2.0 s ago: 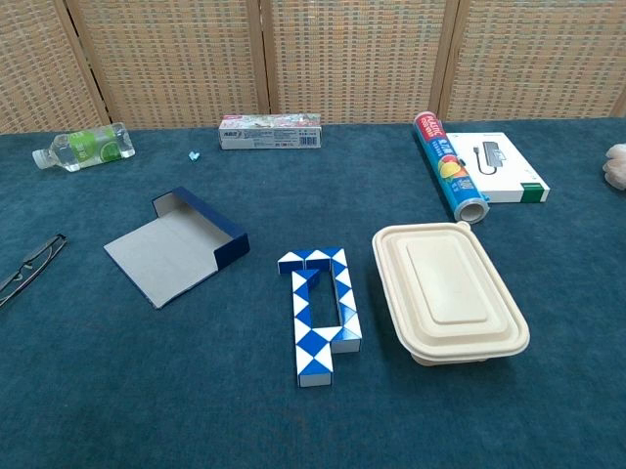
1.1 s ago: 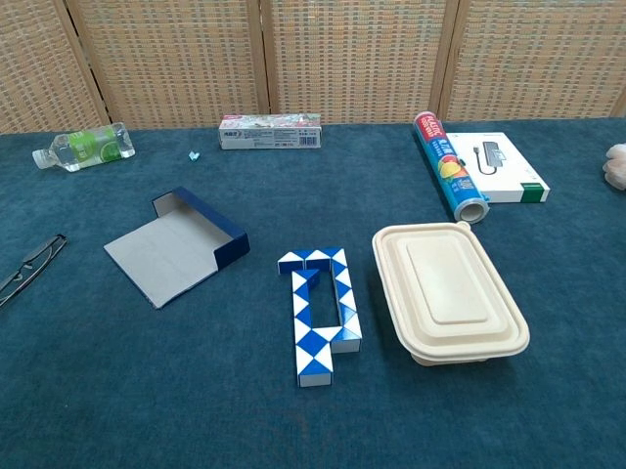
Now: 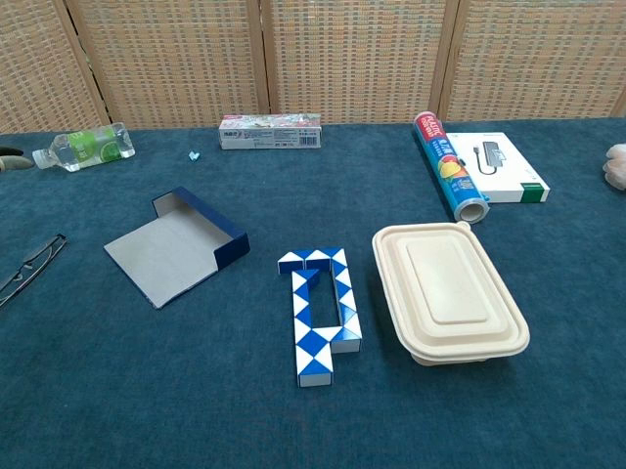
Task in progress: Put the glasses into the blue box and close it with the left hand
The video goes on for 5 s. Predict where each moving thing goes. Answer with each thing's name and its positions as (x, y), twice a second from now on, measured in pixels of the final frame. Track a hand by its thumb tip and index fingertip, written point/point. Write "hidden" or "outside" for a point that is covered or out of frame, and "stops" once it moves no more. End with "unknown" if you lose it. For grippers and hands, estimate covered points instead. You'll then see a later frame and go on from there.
dark-framed glasses: (26, 273) (26, 273) (30, 276) (39, 277) (41, 278) (41, 278) (41, 278) (43, 278) (42, 278) (44, 267) (76, 230)
left robot hand: (0, 260)/(33, 163) (5, 270)/(46, 177) (21, 275)/(68, 185) (33, 267)/(80, 171) (17, 284)/(64, 217) (17, 291)/(59, 237) (22, 279)/(58, 240) (36, 275)/(61, 250) (38, 273)/(48, 261) (38, 261)/(42, 254) (68, 223)/(73, 216)

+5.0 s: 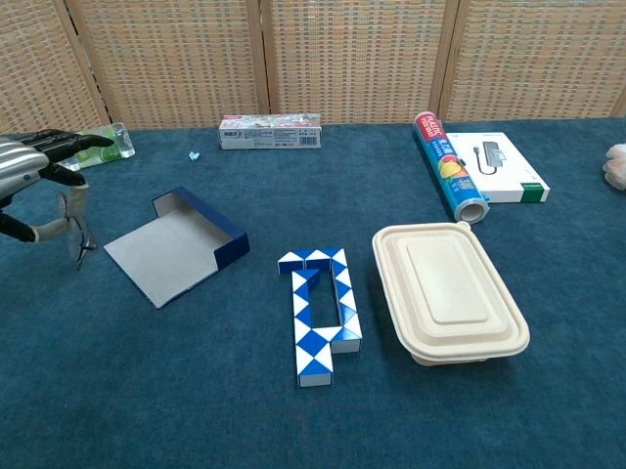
dark-framed glasses: (76, 230) (141, 221) (166, 225) (174, 231) (184, 232) stops
left robot hand: (68, 223)/(73, 216) (136, 215)/(140, 208) (161, 218)/(166, 212) (168, 224)/(173, 217) (171, 217)/(186, 211) (164, 213)/(202, 171) (152, 224)/(200, 166) (134, 243)/(161, 222) (128, 259)/(143, 259) (137, 265)/(147, 267) (144, 277)/(151, 281)

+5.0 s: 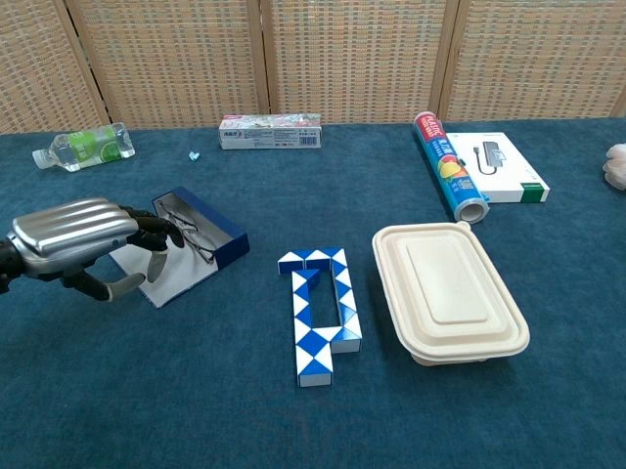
left robot hand: (144, 277)/(151, 281) (158, 270)/(164, 274) (158, 268)/(162, 272) (148, 262)/(153, 267) (148, 256)/(153, 260) (87, 268)/(126, 230) (55, 261)/(106, 204) (79, 260)/(124, 218) (107, 263)/(147, 222) (116, 267)/(153, 229) (113, 266)/(149, 231)

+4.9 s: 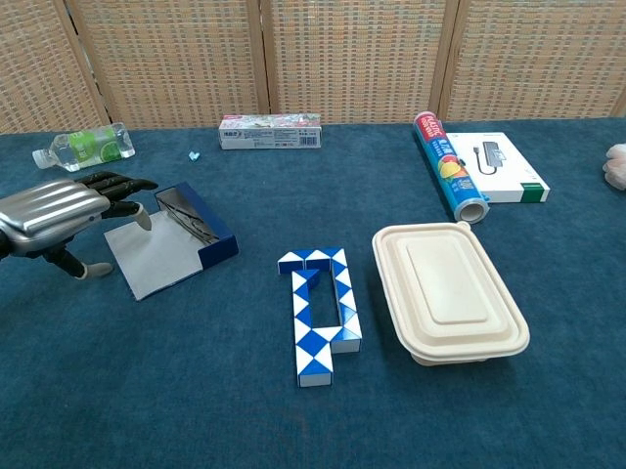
dark-framed glasses: (189, 222) (192, 221) (197, 219) (200, 217) (200, 217) (170, 223) (111, 246) (103, 252) (108, 249) hidden hidden
blue glasses box: (171, 241) (173, 239) (177, 235) (187, 229) (193, 228) (164, 232) (107, 249) (101, 252) (107, 248) (112, 245) (118, 240)
left robot hand: (111, 268)/(149, 230) (118, 261)/(150, 234) (121, 250)/(152, 230) (137, 230)/(159, 216) (150, 230)/(159, 229) (125, 230)/(132, 228) (65, 244)/(76, 241) (75, 241)/(90, 234) (99, 225)/(109, 224) (108, 217)/(116, 223) (114, 212)/(122, 217)

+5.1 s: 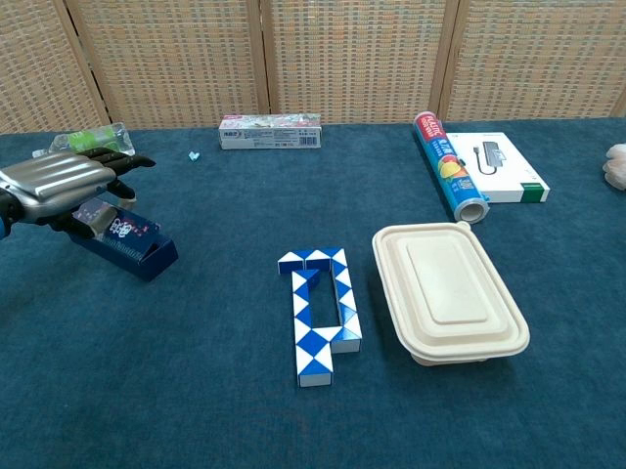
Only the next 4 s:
left robot hand: (115, 211)/(123, 215) (103, 227)/(152, 160) (83, 232)/(144, 155) (95, 253)/(156, 182) (107, 260)/(167, 196) (113, 257)/(167, 204) (118, 252)/(159, 211) (74, 225)/(129, 144) outside

